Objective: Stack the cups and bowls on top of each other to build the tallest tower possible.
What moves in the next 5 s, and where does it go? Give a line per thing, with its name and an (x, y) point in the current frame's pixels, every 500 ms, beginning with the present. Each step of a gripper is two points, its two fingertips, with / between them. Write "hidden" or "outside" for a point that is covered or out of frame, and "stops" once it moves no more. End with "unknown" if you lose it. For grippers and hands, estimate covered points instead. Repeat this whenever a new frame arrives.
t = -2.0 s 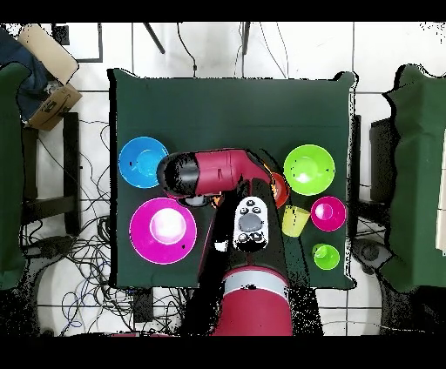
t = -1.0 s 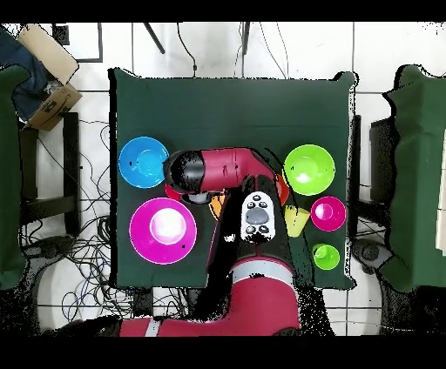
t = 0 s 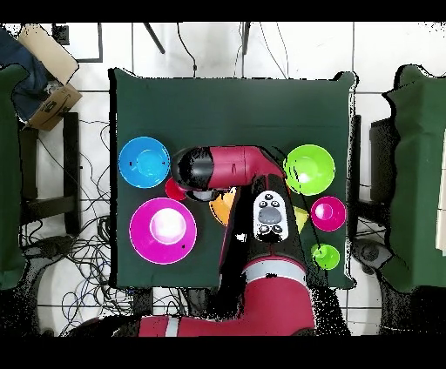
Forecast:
orange bowl: (241, 198) (240, 198) (240, 197) (239, 196) (236, 193) (229, 180) stops
gripper: (217, 182)/(218, 183) (210, 182)/(224, 184) (209, 182)/(223, 184) (208, 181)/(222, 184) (207, 180)/(221, 182) (210, 179)/(225, 182) (208, 169)/(223, 172) (219, 162)/(234, 166) (256, 166)/(270, 172) (270, 182)/(284, 188) (260, 179)/(274, 184)

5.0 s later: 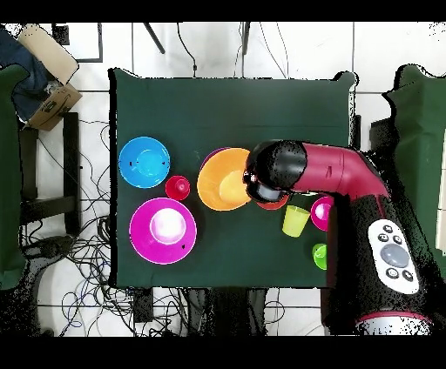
gripper: (260, 179)/(274, 184) (249, 177)/(264, 182) (237, 176)/(252, 180) (232, 176)/(247, 180) (235, 176)/(250, 180) (240, 177)/(254, 181) (242, 178)/(256, 182) (250, 181)/(252, 181) stops

